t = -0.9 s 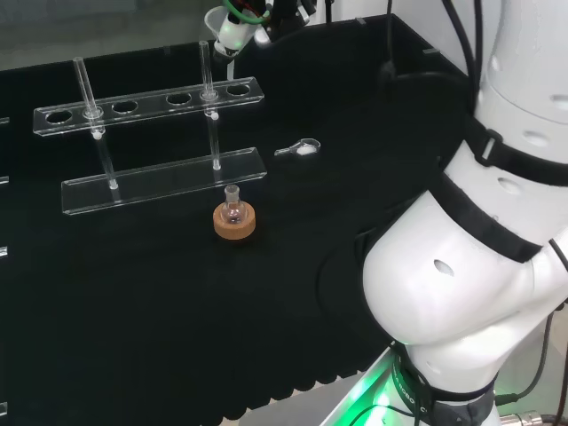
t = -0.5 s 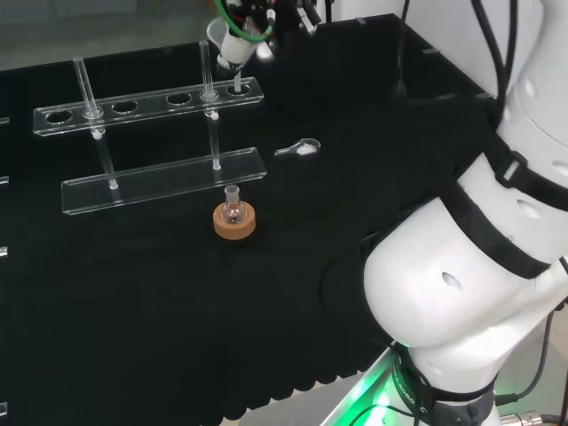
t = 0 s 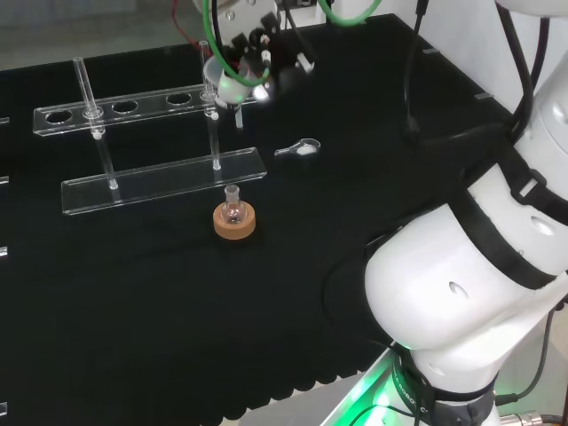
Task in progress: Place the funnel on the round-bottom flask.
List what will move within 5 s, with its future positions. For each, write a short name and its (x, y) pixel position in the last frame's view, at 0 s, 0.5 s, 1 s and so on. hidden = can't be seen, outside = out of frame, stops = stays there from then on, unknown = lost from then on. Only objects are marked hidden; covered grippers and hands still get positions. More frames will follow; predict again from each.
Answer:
translucent plastic funnel: (232, 86) (230, 119) (229, 141) (227, 155) (225, 157) (225, 160) (227, 163) (229, 166) (231, 170) stops
robot's hand: (237, 86) (236, 120) (234, 143) (231, 155) (228, 155) (230, 160) (225, 159) (227, 166) (234, 172) stops

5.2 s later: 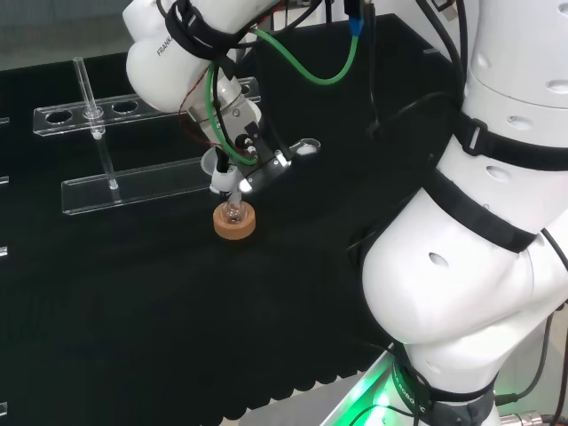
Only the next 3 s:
robot's hand: (230, 174) (229, 175) (226, 173) (229, 174) (224, 162) (213, 153) (210, 125)

